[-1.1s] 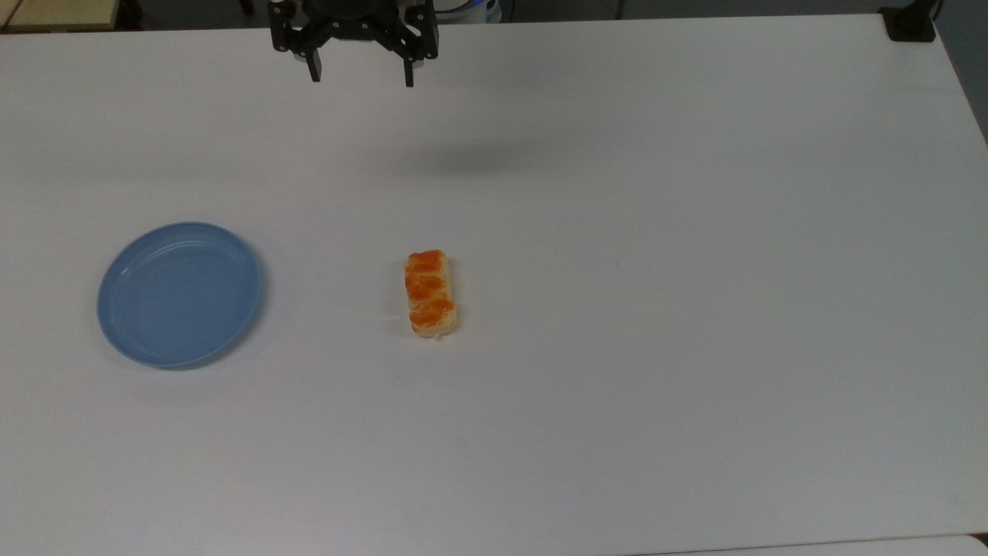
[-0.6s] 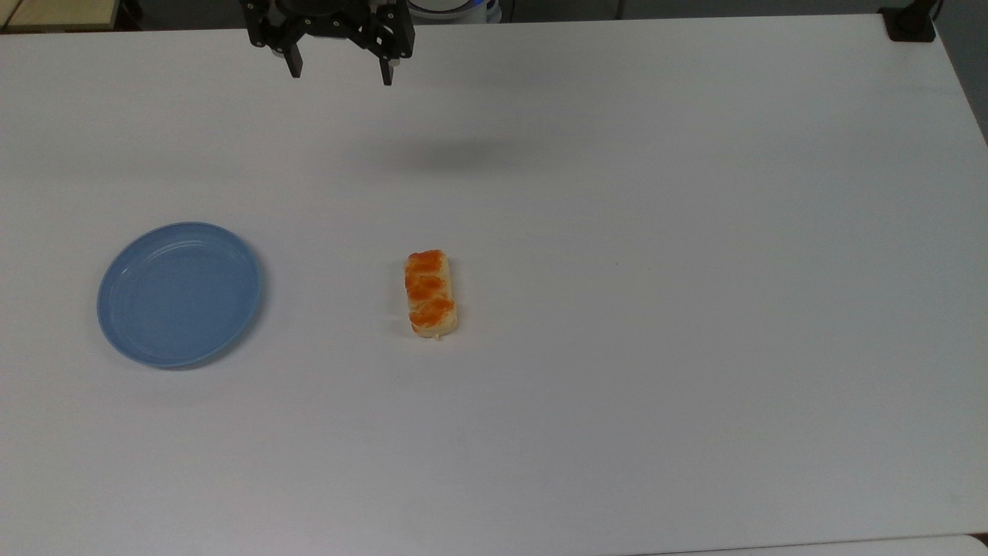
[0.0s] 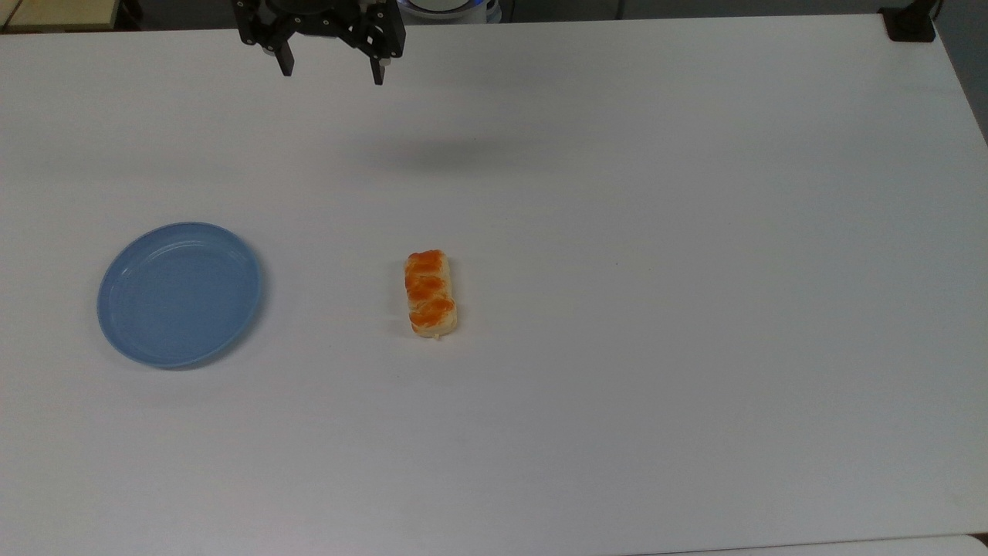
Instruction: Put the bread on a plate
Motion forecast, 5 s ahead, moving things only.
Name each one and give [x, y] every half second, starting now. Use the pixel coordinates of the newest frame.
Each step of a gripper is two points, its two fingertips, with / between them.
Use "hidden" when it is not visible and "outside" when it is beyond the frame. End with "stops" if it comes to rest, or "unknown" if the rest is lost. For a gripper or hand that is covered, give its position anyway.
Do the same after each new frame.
golden bread roll: [431, 293] [431, 293] [431, 293] [430, 296] [426, 307] [426, 306] [426, 306] [427, 306] [421, 308] [341, 306] [208, 278]
gripper: [292, 71]/[374, 78] [314, 118]/[394, 123] [348, 203]/[422, 207] [410, 271]/[479, 276] [412, 312]/[479, 321] [399, 306]/[465, 313] [384, 290]/[454, 291] [391, 295]/[455, 295] [415, 300]/[438, 300] [323, 295]/[351, 298] [195, 262]/[225, 266]

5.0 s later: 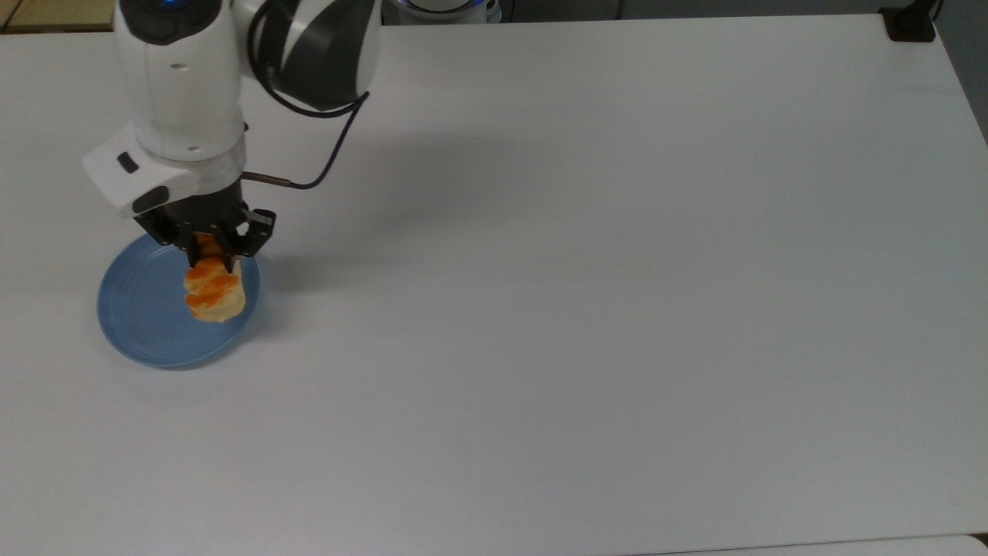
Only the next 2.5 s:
golden bread roll: [213, 278] [152, 284] [168, 293] stops
gripper: [199, 263]/[230, 267] [136, 269]/[169, 277] [141, 280]/[203, 293] [144, 229]/[222, 242] [263, 102]/[346, 102] [296, 64]/[380, 63]

